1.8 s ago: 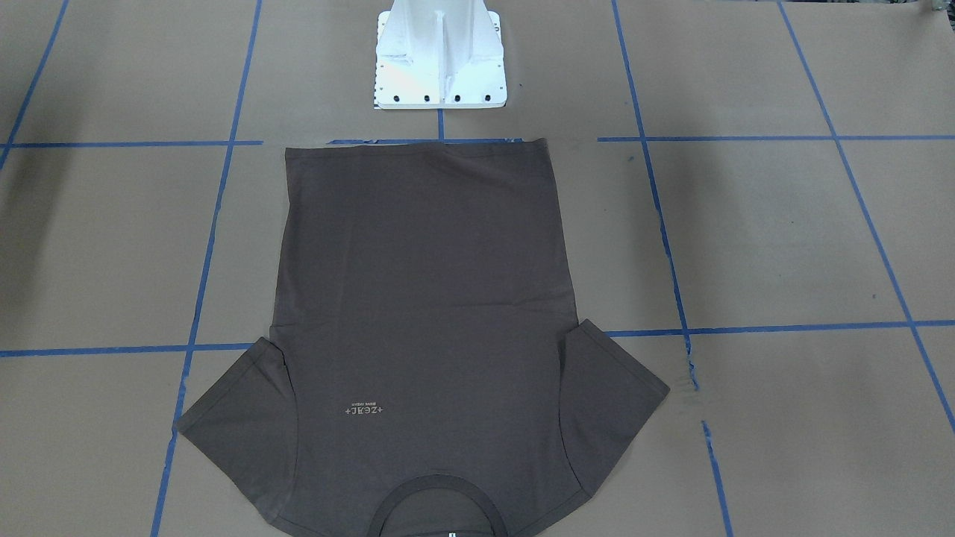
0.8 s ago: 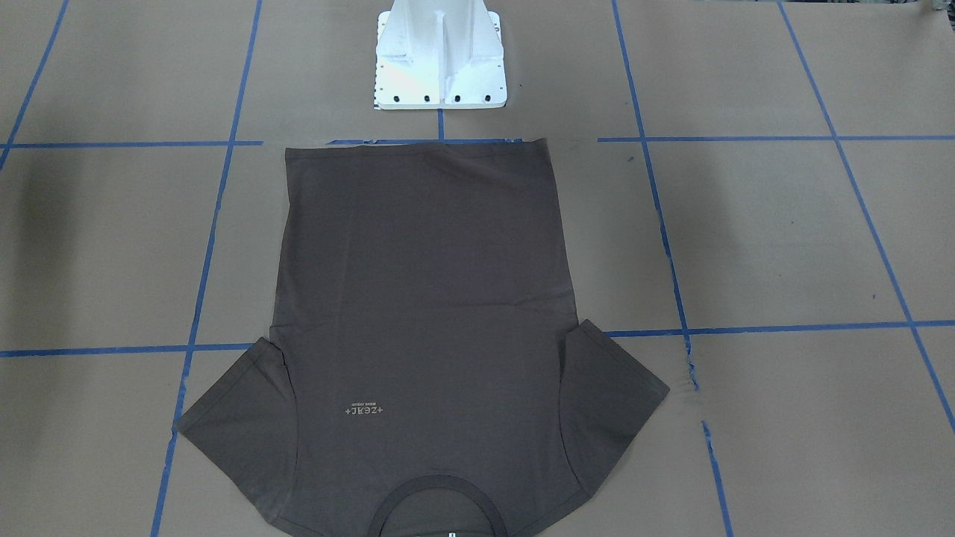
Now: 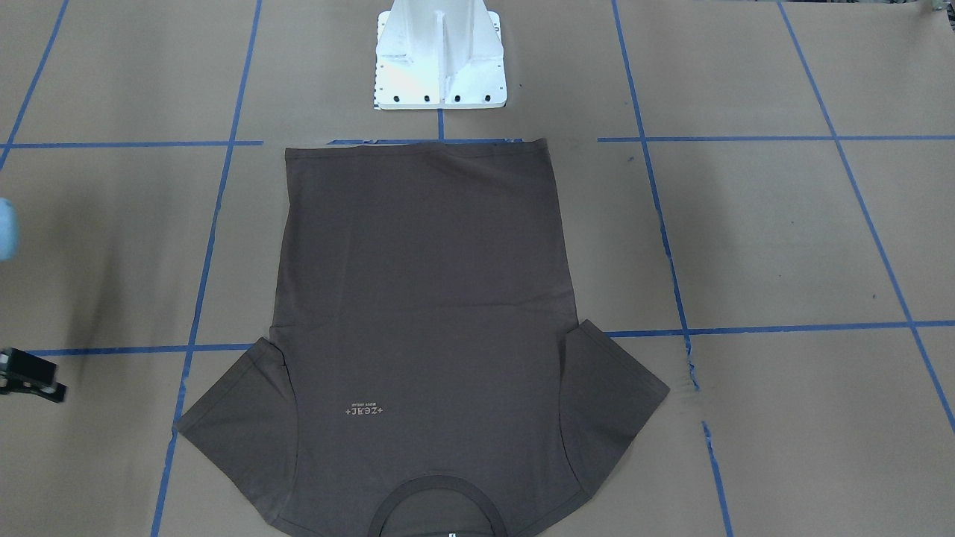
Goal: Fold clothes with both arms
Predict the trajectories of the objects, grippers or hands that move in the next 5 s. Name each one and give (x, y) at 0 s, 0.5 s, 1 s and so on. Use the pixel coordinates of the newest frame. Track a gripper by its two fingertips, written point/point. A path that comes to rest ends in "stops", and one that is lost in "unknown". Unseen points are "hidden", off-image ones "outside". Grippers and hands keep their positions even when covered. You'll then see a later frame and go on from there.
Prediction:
robot's right gripper: (62, 396)/outside (162, 421)/(96, 434) (209, 422)/(147, 432) (212, 423)/(153, 431) (203, 426)/(163, 431) (187, 429)/(183, 430) (187, 429)/(186, 429) (206, 425)/(159, 431) (207, 423)/(148, 430) (198, 425)/(163, 428) (183, 430)/(182, 430)

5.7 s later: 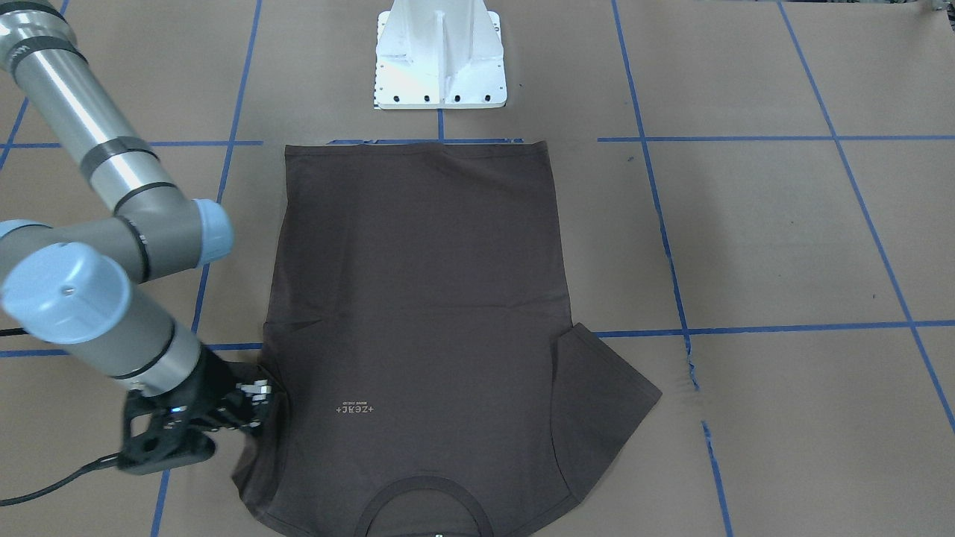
robot's left gripper: outside outside outside/(897, 324) (765, 367)/(703, 360) (696, 388)/(642, 388) (681, 398)/(628, 399) (672, 393)/(622, 395) (667, 396)/(627, 397) (656, 398)/(629, 399) (634, 402)/(633, 402) (580, 411)/(579, 411)
robot's right gripper: (252, 432)/(251, 432) (344, 412)/(341, 413) (357, 408)/(315, 416) (288, 375)/(227, 381) (240, 354)/(181, 358) stops

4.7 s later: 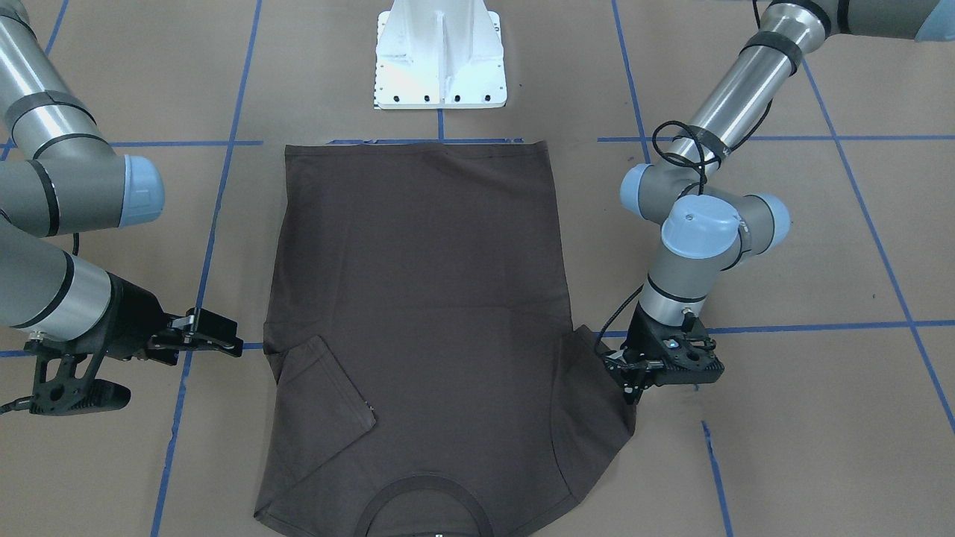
robot's left gripper: (616, 405)/(615, 405) (546, 411)/(545, 412) (493, 381)/(492, 381) (478, 373)/(477, 374) (495, 363)/(452, 367) (558, 288)/(503, 287) (610, 232)/(556, 226) (613, 226)/(560, 219) stops
robot's right gripper: (238, 350)/(178, 358) (235, 352)/(175, 360) (232, 355)/(172, 363) (230, 356)/(169, 365) (225, 350)/(166, 358) (239, 282)/(183, 287) (282, 194)/(232, 198) (325, 164)/(280, 164) (318, 161)/(273, 160) (315, 156)/(275, 155) (293, 154)/(287, 154)

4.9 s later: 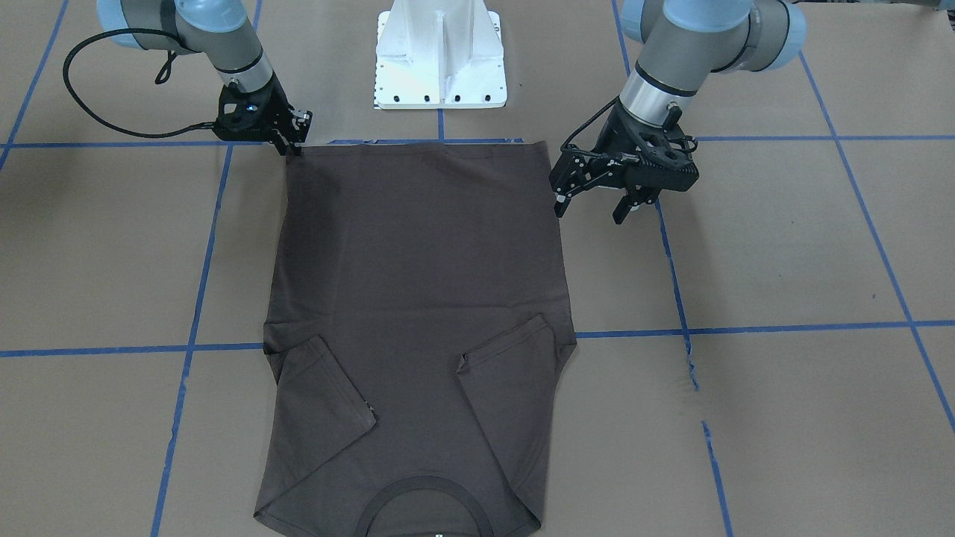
robot's left gripper: (613, 223)/(559, 216) (614, 224)/(560, 217) (615, 224)/(561, 218) (615, 225)/(561, 219) (615, 225)/(561, 218) (615, 225)/(561, 218) (618, 223)/(564, 217) (592, 182)/(548, 186) (559, 146)/(524, 157) stops
robot's right gripper: (301, 155)/(283, 154) (290, 153)/(290, 153) (292, 147)/(292, 147) (298, 148)/(275, 147) (305, 149)/(263, 148) (289, 151)/(286, 151) (290, 146)/(290, 146) stops

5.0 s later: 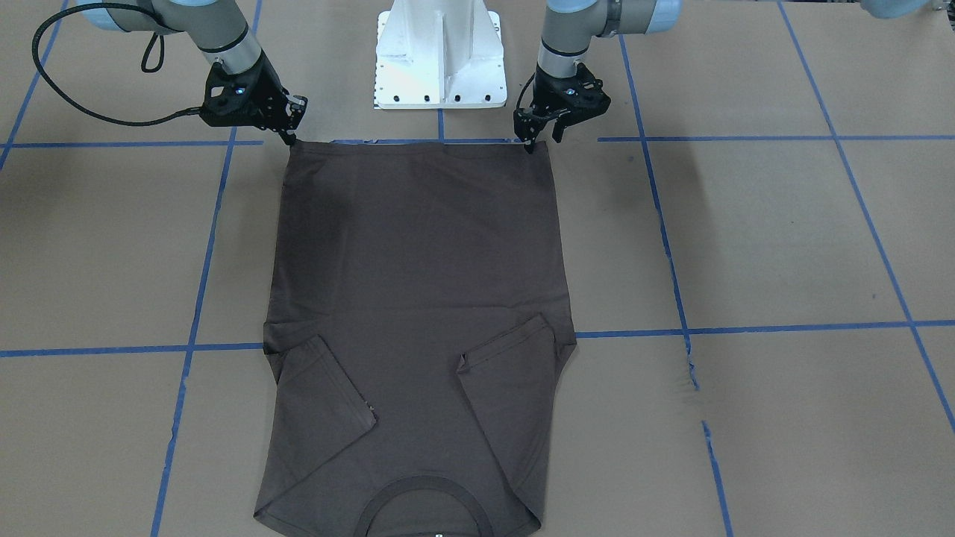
dark brown T-shirt: (415, 343) (415, 343) (415, 343) (418, 327) (423, 305) (425, 269) (428, 291) (430, 314) (433, 337) (433, 344) (436, 350)
robot's left gripper: (556, 144)/(528, 154) (553, 142)/(527, 151) (542, 145)/(534, 148) (536, 141)/(535, 141) (543, 108)/(543, 109) (540, 63)/(540, 63) (549, 74)/(548, 74) (580, 124)/(580, 124) (607, 214)/(606, 214) (615, 327)/(615, 327) (631, 377)/(631, 377)
robot's right gripper: (292, 144)/(292, 144) (291, 145)/(291, 145) (291, 145)/(291, 145) (291, 143)/(291, 143) (279, 121)/(279, 121) (274, 86)/(274, 86) (276, 97)/(276, 97) (274, 175)/(274, 175) (260, 285)/(260, 285) (264, 362)/(264, 362) (258, 383)/(258, 383)

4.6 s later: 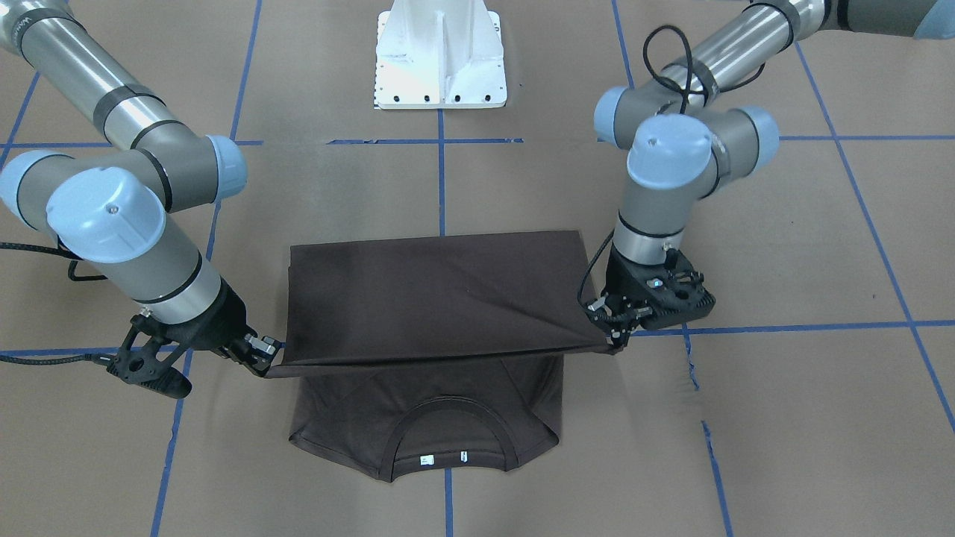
dark brown T-shirt: (433, 345) (436, 352) (439, 357) (440, 357) (443, 358) (445, 358) (445, 358) (445, 358) (427, 338) (390, 298) (372, 268)
robot's left gripper: (619, 343)/(618, 344) (629, 381)/(628, 381) (601, 398)/(601, 398) (600, 402)/(598, 403) (628, 400)/(583, 414) (629, 385)/(571, 402) (626, 374)/(567, 391) (627, 374)/(568, 391) (627, 374)/(568, 391) (624, 372)/(565, 390) (606, 358)/(548, 375)
robot's right gripper: (263, 370)/(263, 370) (259, 386)/(259, 386) (269, 404)/(269, 404) (270, 411)/(268, 411) (283, 420)/(244, 406) (307, 342)/(257, 330) (323, 274)/(278, 266) (328, 265)/(292, 260) (312, 262)/(311, 262) (291, 195)/(291, 195) (289, 92)/(289, 92)

